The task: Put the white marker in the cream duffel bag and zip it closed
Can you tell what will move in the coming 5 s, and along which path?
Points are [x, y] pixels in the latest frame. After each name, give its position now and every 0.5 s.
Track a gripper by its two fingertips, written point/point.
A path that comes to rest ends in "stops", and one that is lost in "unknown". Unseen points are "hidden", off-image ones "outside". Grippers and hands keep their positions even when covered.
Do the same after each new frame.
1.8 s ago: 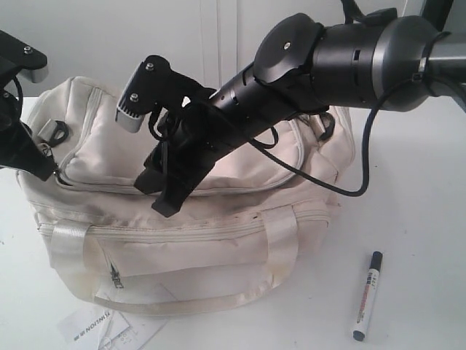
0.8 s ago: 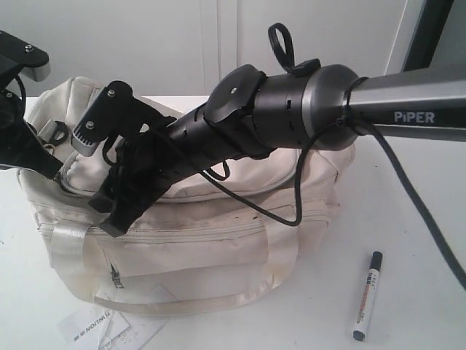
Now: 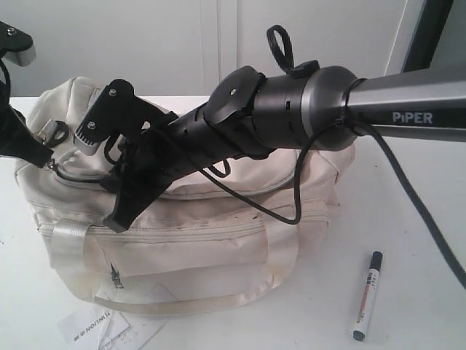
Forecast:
cream duffel bag: [182, 192] [182, 192] [182, 192] [182, 192] [182, 192] [182, 192] [183, 191] [184, 187] [184, 178] stops
left gripper: [51, 162]/[48, 157] [60, 155]/[57, 149] [57, 148]/[55, 144] [40, 141]/[39, 127] [37, 173]/[35, 149] [49, 192]/[45, 171] [41, 192]/[50, 167] [36, 190]/[52, 163] [36, 190]/[52, 163] [29, 168]/[42, 143] [12, 109]/[17, 92]
right gripper: [100, 184]/[106, 176] [99, 178]/[105, 171] [97, 176]/[103, 169] [97, 175]/[103, 168] [98, 173]/[104, 165] [98, 171]/[104, 163] [105, 144]/[110, 135] [115, 95]/[120, 87] [131, 32]/[137, 24] [137, 15]/[143, 8] [126, 35]/[132, 27]

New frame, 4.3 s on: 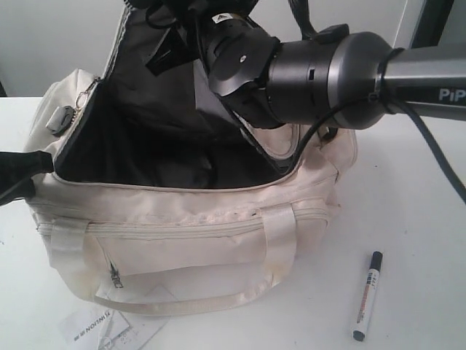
left gripper: [36, 191]/[52, 164] [19, 133]/[27, 113] [33, 99]/[42, 72] [93, 104]/[114, 50] [116, 66]/[132, 12] [126, 28]/[129, 6] [121, 9]/[122, 1] [116, 6]/[119, 0] stops
right gripper: [141, 7]/[147, 0] [130, 27]/[136, 19] [127, 32]/[133, 24] [134, 15]/[140, 7] [143, 19]/[149, 10] [146, 29]/[153, 8] [163, 57]/[180, 37] [209, 136]/[232, 129] [267, 242]/[292, 248] [335, 246]/[366, 244] [366, 251]/[402, 248]

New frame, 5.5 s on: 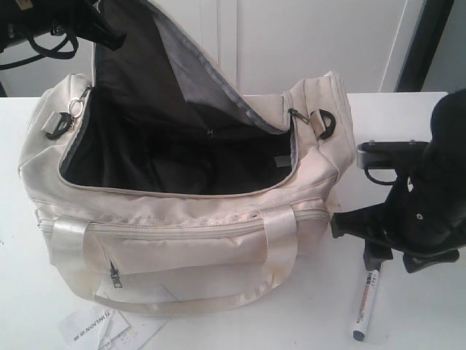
white marker: [368, 296] [368, 296] [368, 296] [368, 297] [369, 297] [370, 298] [376, 300] [387, 235] [369, 152] [330, 92] [260, 60]
right gripper: [372, 268]/[411, 271] [366, 278]/[403, 283] [361, 285]/[396, 292] [361, 285]/[392, 292] [362, 286]/[388, 291] [363, 286]/[384, 290] [366, 286]/[382, 289] [379, 225]/[390, 227] [362, 141]/[374, 135] [322, 88]/[332, 74] [250, 55]/[263, 37]

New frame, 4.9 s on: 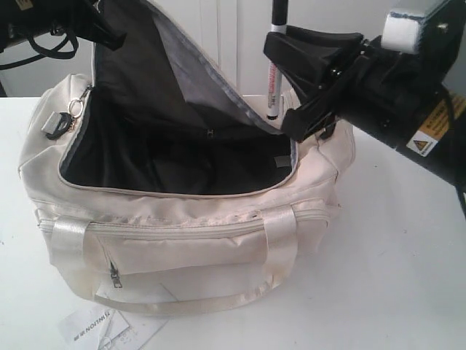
white marker: [276, 56] [194, 74] [173, 101] [186, 192] [186, 192] [186, 192] [186, 192] hidden [186, 192] stops
left gripper: [116, 6]/[119, 0] [116, 6]/[119, 0] [116, 6]/[119, 0] [116, 6]/[119, 0] [116, 6]/[119, 0] [116, 6]/[119, 0] [116, 6]/[119, 0] [116, 6]/[119, 0] [116, 6]/[119, 0] [114, 8]/[116, 2] [104, 28]/[103, 19]
right gripper: [267, 51]/[280, 33] [182, 71]/[195, 55] [159, 95]/[173, 79] [140, 98]/[170, 72] [155, 219]/[156, 208] [205, 130]/[204, 117] [227, 87]/[223, 70] [164, 187]/[160, 162] [208, 137]/[204, 117] outside [262, 148]/[257, 134]

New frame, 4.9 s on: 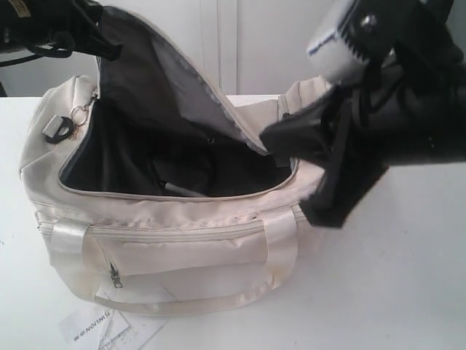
cream duffel bag: [183, 174] [183, 184] [183, 192] stops
left gripper: [106, 19]/[106, 10] [96, 63]/[95, 55] [106, 108]/[104, 98] outside outside [22, 79]/[22, 67] [24, 101]/[29, 75] [40, 117]/[48, 87] [52, 106]/[56, 98] stops
right gripper: [267, 148]/[261, 134] [246, 146]/[242, 133] [237, 146]/[232, 133] [208, 165]/[202, 152] [148, 160]/[147, 148] [88, 156]/[91, 144] [75, 154]/[79, 142] [74, 147]/[79, 136] [64, 93]/[67, 77] [55, 120]/[66, 109] [63, 134]/[76, 124]

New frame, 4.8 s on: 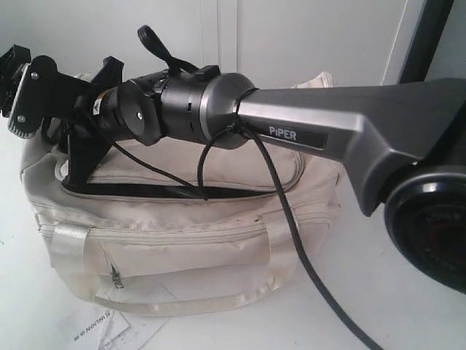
cream duffel bag: [183, 192] [183, 193] [183, 194] [183, 194] [183, 194] [183, 194] [183, 196] [183, 197] [182, 199] [180, 201] [178, 204]
left gripper: [52, 106]/[56, 98] [52, 106]/[56, 98] [52, 106]/[56, 98] [52, 106]/[56, 98] [52, 106]/[56, 98] [52, 106]/[56, 98] [56, 107]/[59, 100] [60, 108]/[62, 102] [59, 109]/[63, 101] [50, 111]/[61, 96] [41, 114]/[58, 90]
right gripper: [60, 131]/[73, 121] [67, 137]/[79, 127] [73, 141]/[84, 132] [74, 142]/[86, 132] [69, 131]/[81, 122] [70, 137]/[79, 130] [72, 133]/[79, 127] [74, 128]/[80, 122] [75, 124]/[80, 119] stops

